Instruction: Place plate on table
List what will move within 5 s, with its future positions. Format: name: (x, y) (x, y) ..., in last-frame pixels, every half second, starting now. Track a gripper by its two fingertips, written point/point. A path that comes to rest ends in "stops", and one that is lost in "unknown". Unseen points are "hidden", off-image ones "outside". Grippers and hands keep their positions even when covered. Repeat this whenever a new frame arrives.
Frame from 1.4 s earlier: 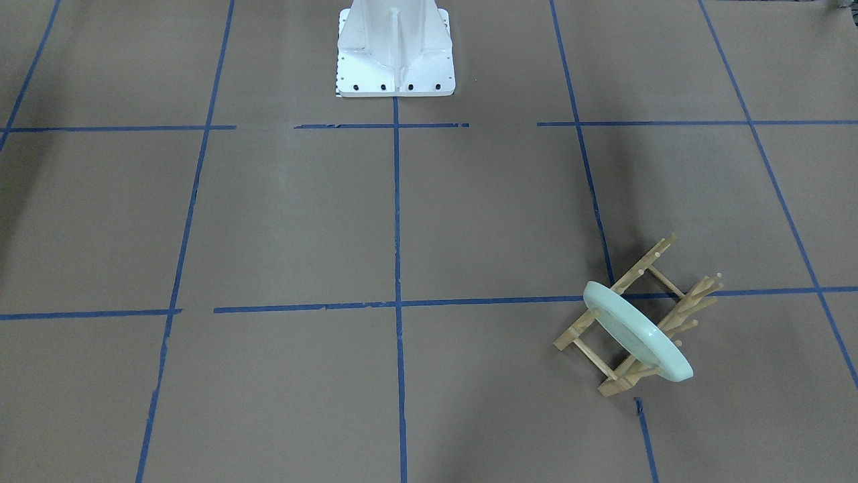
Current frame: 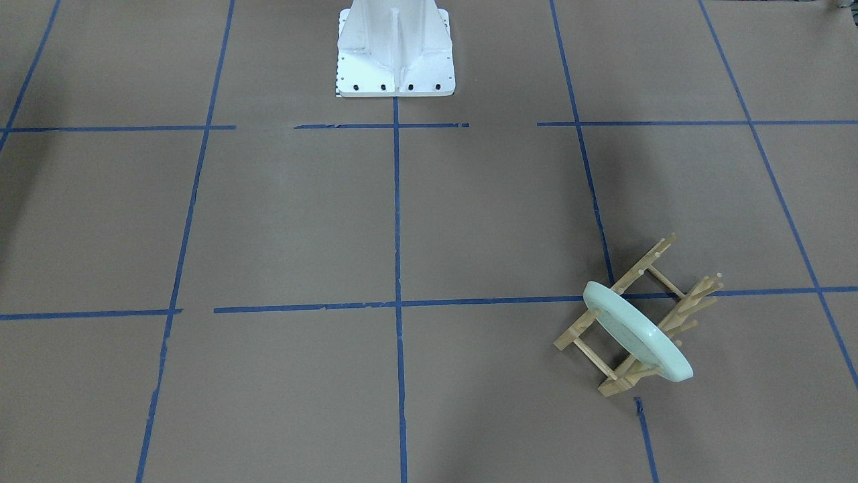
pale green plate: (637, 331) (637, 331) (637, 331) (637, 331) (637, 331) (634, 300) (630, 263) (584, 231) (536, 199) (511, 189) (510, 201)
robot's left gripper: outside (824, 248)/(805, 253) (710, 304)/(707, 319) (649, 320)/(641, 337) (635, 332)/(631, 341) (650, 306)/(650, 306) (635, 260)/(635, 260) (500, 240)/(499, 241) (466, 207)/(464, 208) (471, 203)/(470, 204) (469, 211)/(461, 214)

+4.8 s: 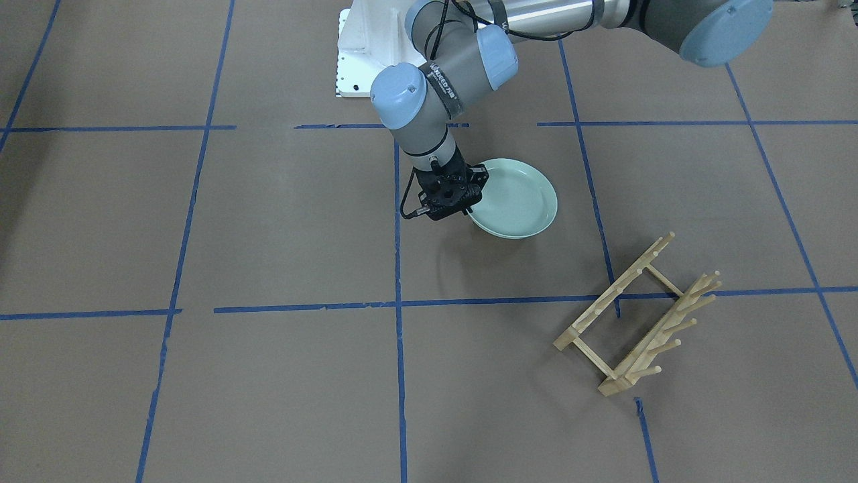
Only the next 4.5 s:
robot's left gripper: (468, 210)/(466, 211) (495, 214)/(460, 225) (741, 251)/(672, 259) outside outside outside outside outside outside outside

